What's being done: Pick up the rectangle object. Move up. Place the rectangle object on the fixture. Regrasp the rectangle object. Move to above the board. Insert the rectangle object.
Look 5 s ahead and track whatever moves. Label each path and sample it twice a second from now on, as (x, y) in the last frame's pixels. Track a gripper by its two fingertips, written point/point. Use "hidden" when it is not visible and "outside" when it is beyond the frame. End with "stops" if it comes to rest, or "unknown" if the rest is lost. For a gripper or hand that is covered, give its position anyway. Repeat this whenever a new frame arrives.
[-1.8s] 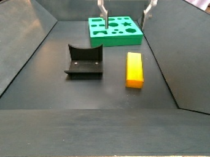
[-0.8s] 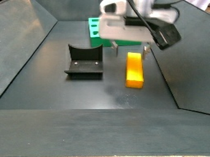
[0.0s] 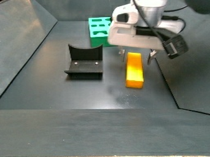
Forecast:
yellow rectangular block: (135, 70) (135, 70) (136, 70) (136, 69) (137, 67) (139, 61) (142, 51) (143, 38) (144, 23) (140, 10) (127, 3)
gripper: (124, 61)/(146, 63) (124, 60)/(145, 62) (130, 62)/(140, 63) (129, 60)/(138, 61) (130, 61)/(140, 62) (131, 53)/(142, 54) (132, 46)/(143, 46) (135, 32)/(147, 33) (138, 17)/(151, 18) (127, 6)/(141, 7) outside

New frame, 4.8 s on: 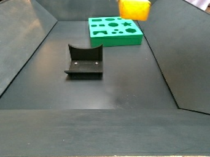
yellow rectangular block: (134, 4) (117, 1) (104, 11) (89, 21) (85, 23) (87, 27) (87, 38) (87, 48) stops
gripper: (120, 1)/(134, 2) outside (97, 6)/(110, 7) (84, 11)/(96, 11) (80, 9)/(92, 9) (80, 9)/(92, 9) (82, 27)/(92, 27) (82, 37)/(92, 37) (74, 28)/(98, 28) (71, 9)/(97, 8) outside

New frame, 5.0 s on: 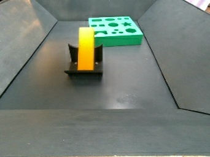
yellow rectangular block: (86, 49) (86, 49) (86, 49) (86, 49) (86, 49) (86, 49) (86, 49) (86, 49) (86, 49) (85, 47) (82, 34)
gripper: outside outside outside outside outside outside outside (70, 11)/(97, 9) (72, 30)/(97, 29) (80, 39)/(90, 38) (77, 24)/(88, 23)

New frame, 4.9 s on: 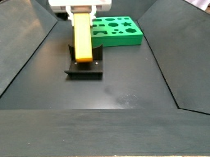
yellow rectangular block: (83, 37) (79, 19) (76, 5) hidden hidden hidden hidden hidden (109, 0) (104, 0) (101, 0)
gripper: (78, 28)/(89, 27) (74, 9)/(86, 9) outside outside outside outside outside outside outside outside outside

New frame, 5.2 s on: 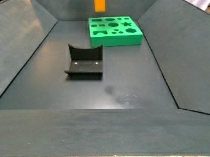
yellow rectangular block: (100, 0) (99, 0) (96, 2) (95, 4) (93, 5) (94, 6) (95, 6) (95, 7) (95, 7) (95, 8) (96, 10)

